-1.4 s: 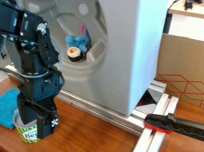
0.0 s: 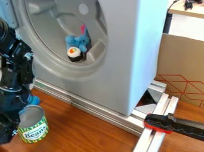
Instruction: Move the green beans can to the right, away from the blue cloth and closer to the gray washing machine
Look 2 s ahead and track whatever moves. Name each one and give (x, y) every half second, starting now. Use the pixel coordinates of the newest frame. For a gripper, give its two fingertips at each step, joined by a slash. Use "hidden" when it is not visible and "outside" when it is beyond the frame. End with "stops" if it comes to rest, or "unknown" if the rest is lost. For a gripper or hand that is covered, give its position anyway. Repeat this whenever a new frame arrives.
green beans can: (32, 124) (41, 121) (59, 107) stops
black robot gripper: (0, 128)/(3, 143) (13, 129)/(22, 145) (38, 111)/(50, 123) (23, 112)/(38, 124) (7, 118)/(23, 131)

